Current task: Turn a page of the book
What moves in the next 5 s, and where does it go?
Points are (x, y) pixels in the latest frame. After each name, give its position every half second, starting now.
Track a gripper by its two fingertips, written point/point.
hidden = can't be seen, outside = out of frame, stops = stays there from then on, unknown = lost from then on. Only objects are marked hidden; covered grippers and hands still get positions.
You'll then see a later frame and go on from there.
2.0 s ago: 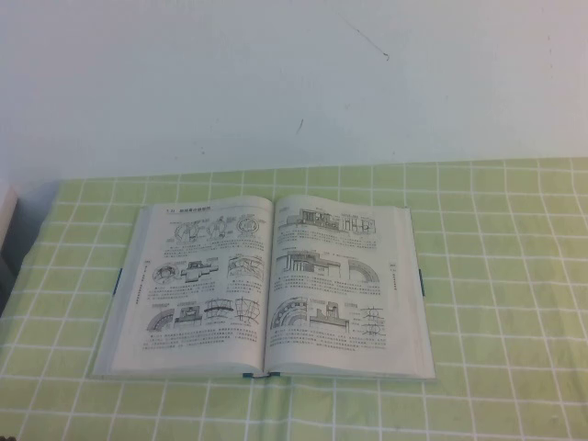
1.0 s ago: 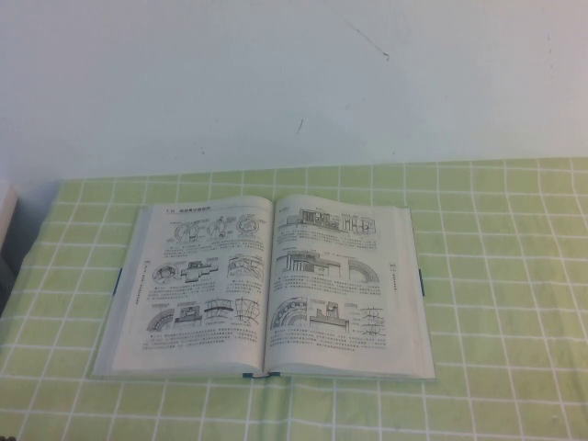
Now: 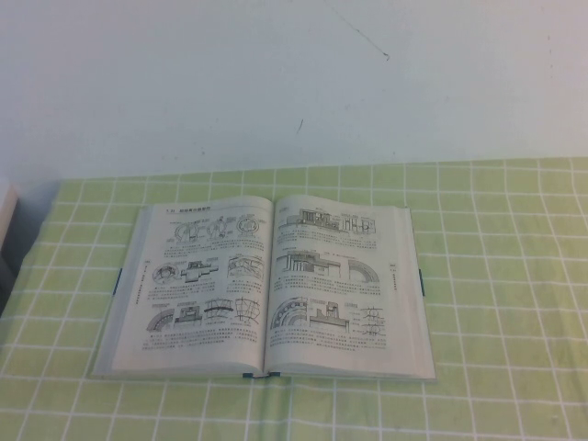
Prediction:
robot's left gripper: outside outside outside (79, 266)/(79, 266) (156, 285)/(156, 285) (167, 318)/(167, 318) (227, 274)/(228, 274) (249, 290)/(249, 290) stops
robot's right gripper: outside outside outside outside (555, 273)/(555, 273) (418, 272)/(429, 270) (402, 276)/(423, 275) (392, 302)/(412, 306) (381, 296)/(399, 302) (371, 280)/(386, 290) (388, 292)/(406, 295)

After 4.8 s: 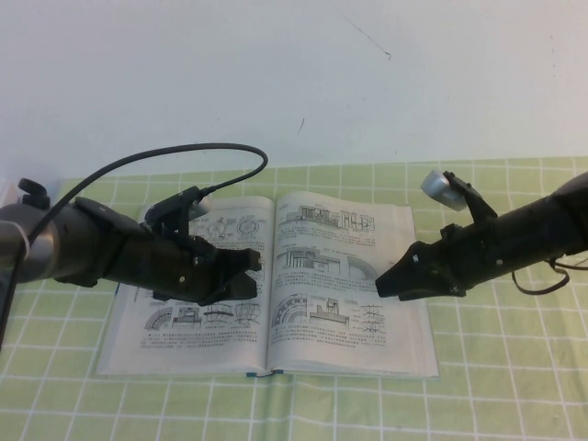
illustrated book page: (338, 281) (336, 280) (332, 278) (333, 278) (338, 281) (338, 281) (338, 281) (337, 280) (315, 272) (292, 262) (281, 250)
robot's right gripper: (378, 288)/(395, 291) (381, 303)/(399, 306) (350, 286)/(366, 289) (373, 292)/(390, 292) (388, 286)/(406, 285) (370, 292)/(388, 295) (347, 280)/(362, 287) (386, 291)/(405, 291) (359, 300)/(377, 302) (302, 267)/(316, 273) (297, 240)/(309, 246)

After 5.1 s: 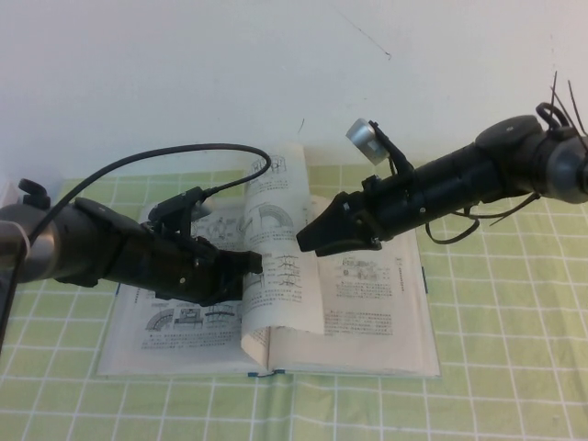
illustrated book page: (280, 247) (311, 240) (308, 234) (307, 234) (299, 233) (270, 229) (215, 250) (198, 277) stops
robot's left gripper: (256, 293)/(256, 293) (256, 297)/(256, 297) (246, 270)/(246, 270) (320, 350)/(320, 350) (338, 345)/(338, 345) (309, 305)/(309, 305) (258, 291)/(258, 291) (239, 338)/(239, 338) (243, 310)/(243, 310) (154, 323)/(154, 323) outside
robot's right gripper: (301, 240)/(314, 245) (305, 240)/(318, 246) (297, 221)/(309, 230) (295, 217)/(308, 227) (295, 216)/(307, 227) (297, 188)/(311, 195) (353, 269)/(356, 268) (351, 310)/(351, 310) (392, 233)/(392, 232) (515, 98)/(515, 98) outside

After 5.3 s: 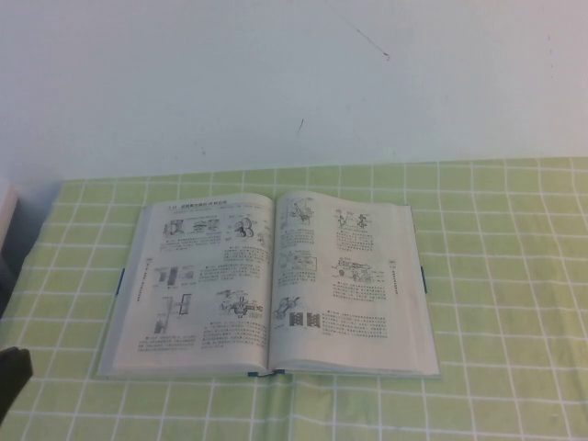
robot's left gripper: (19, 358)/(19, 358) (61, 371)/(61, 371) (61, 371)/(62, 371) (9, 393)/(9, 393) outside stops

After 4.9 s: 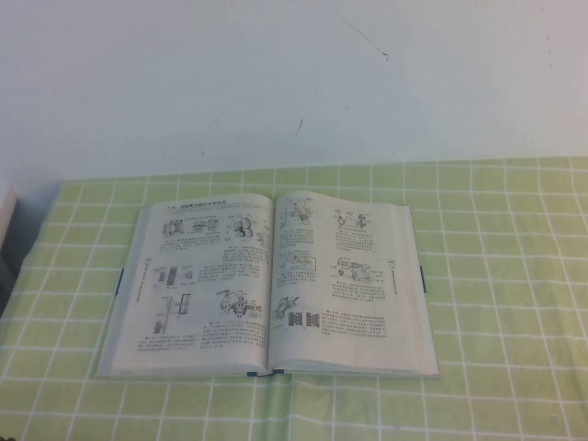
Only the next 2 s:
illustrated book page: (197, 280) (197, 280) (190, 296) (189, 305) (188, 311)
open hardcover book: (271, 289) (271, 289) (266, 304) (266, 312) (266, 318)

